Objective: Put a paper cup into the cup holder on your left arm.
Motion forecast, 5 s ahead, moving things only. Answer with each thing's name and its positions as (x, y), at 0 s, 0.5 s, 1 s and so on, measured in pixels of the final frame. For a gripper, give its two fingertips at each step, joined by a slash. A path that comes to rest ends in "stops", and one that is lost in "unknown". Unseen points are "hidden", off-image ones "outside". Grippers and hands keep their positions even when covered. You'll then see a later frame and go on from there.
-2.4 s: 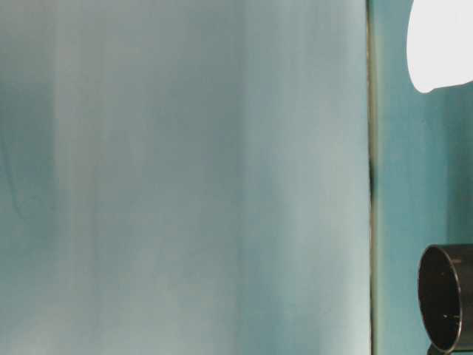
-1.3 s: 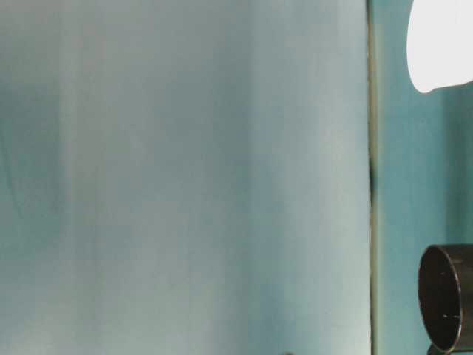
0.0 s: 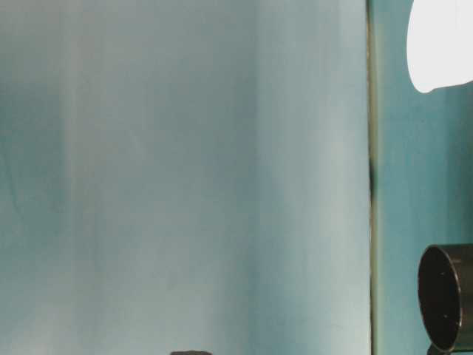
black cup holder with handle: (454, 300) (454, 300) (454, 300) (452, 293) (450, 286) (411, 214) (411, 168) (432, 162) (445, 163) (450, 161) (451, 154)
right gripper: outside outside (458, 342)/(469, 353) (458, 341)/(468, 349) (457, 339)/(467, 345) (414, 271)/(424, 276) (417, 225)/(426, 232) (442, 218)/(451, 224) (457, 219)/(466, 223) (463, 215)/(472, 219) (464, 210)/(472, 215)

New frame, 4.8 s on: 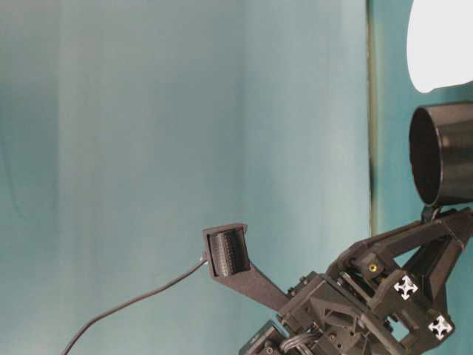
white paper cup: (446, 43) (446, 43) (446, 43) (446, 43) (446, 43) (446, 43) (446, 43) (446, 43) (446, 42) (446, 37) (442, 33)
left gripper: outside outside outside outside outside outside outside (407, 47)/(402, 31) (423, 39)/(420, 28) (433, 29)/(431, 23) (433, 24)/(431, 19)
right gripper: (463, 211)/(472, 214) (467, 209)/(472, 216) (465, 208)/(472, 214) (463, 206)/(471, 211) (463, 210)/(471, 216) (459, 219)/(472, 229) (458, 242)/(472, 255) (456, 260)/(472, 275) (458, 265)/(472, 284) (460, 267)/(472, 286) (461, 268)/(472, 287)

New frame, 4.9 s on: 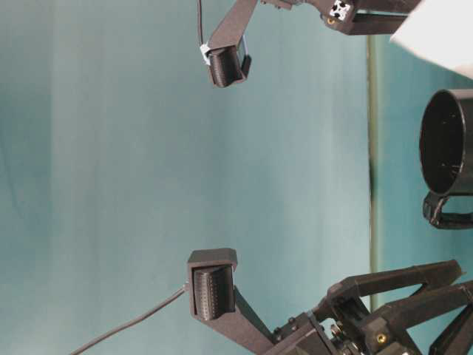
black cup holder with handle: (454, 149) (454, 149) (454, 149) (454, 149) (454, 149) (454, 149) (453, 152) (447, 161) (444, 171) (446, 177) (446, 177)
white paper cup: (445, 31) (431, 42) (365, 68) (291, 98) (357, 139) (389, 133) (395, 133) (392, 142) (394, 155) (411, 181) (411, 181)
left gripper: (432, 24)/(430, 18) (435, 25)/(433, 19) (357, 43)/(358, 34) (265, 67)/(270, 53) (344, 111)/(344, 103) (378, 107)/(377, 100) (386, 110)/(384, 103) (382, 117)/(381, 111) (379, 127)/(377, 114) (380, 141)/(376, 104) (380, 141)/(374, 104)
right gripper: (461, 268)/(472, 287) (461, 270)/(472, 289) (463, 274)/(472, 296) (465, 278)/(472, 303) (470, 289)/(472, 314) (472, 297)/(472, 324) (472, 298)/(472, 324) (472, 303)/(472, 330) (472, 307)/(472, 334) stops

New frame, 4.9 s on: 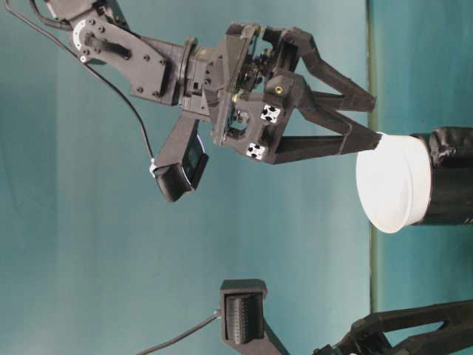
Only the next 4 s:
left gripper: (381, 141)/(375, 104) (377, 142)/(371, 105) (360, 147)/(359, 110) (337, 130)/(342, 99) (342, 78)/(343, 60) (346, 49)/(346, 34) (366, 28)/(369, 19) stops
right gripper: (472, 307)/(472, 334) (472, 307)/(472, 334) (472, 310)/(472, 338) (472, 309)/(472, 337) (472, 303)/(472, 330) (472, 303)/(472, 329) (440, 285)/(466, 303) (417, 303)/(455, 326) (414, 314)/(453, 341)

